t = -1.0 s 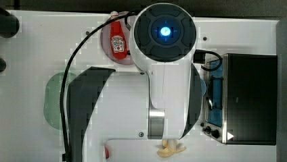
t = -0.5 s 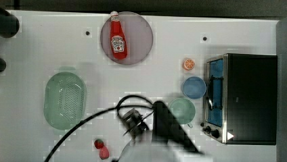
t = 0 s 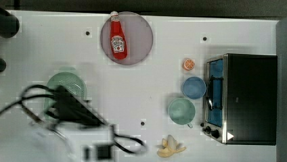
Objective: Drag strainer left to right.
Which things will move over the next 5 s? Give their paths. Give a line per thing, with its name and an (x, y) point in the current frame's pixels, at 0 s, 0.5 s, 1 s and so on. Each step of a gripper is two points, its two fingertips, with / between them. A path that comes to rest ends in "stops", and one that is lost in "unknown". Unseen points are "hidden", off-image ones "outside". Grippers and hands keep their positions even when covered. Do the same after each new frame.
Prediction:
green oval strainer: (65, 101) (65, 101) (65, 101) (67, 101) (69, 101) (71, 101) (77, 104) (94, 102) (116, 101) (134, 101) (144, 101)
robot gripper: (83, 153)/(84, 138) (58, 140)/(66, 133) (50, 128)/(56, 119) (60, 118)/(64, 111) (72, 109)/(77, 105) (84, 99)/(89, 99) (89, 102)/(95, 102) (106, 100)/(112, 100) (128, 98)/(134, 98) (146, 98)/(152, 98) (157, 98)/(163, 98)

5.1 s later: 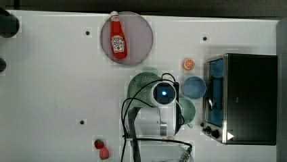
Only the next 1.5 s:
robot gripper: (160, 98)/(165, 98) (164, 97)/(173, 97) (167, 97)/(180, 97) (170, 97)/(184, 97)

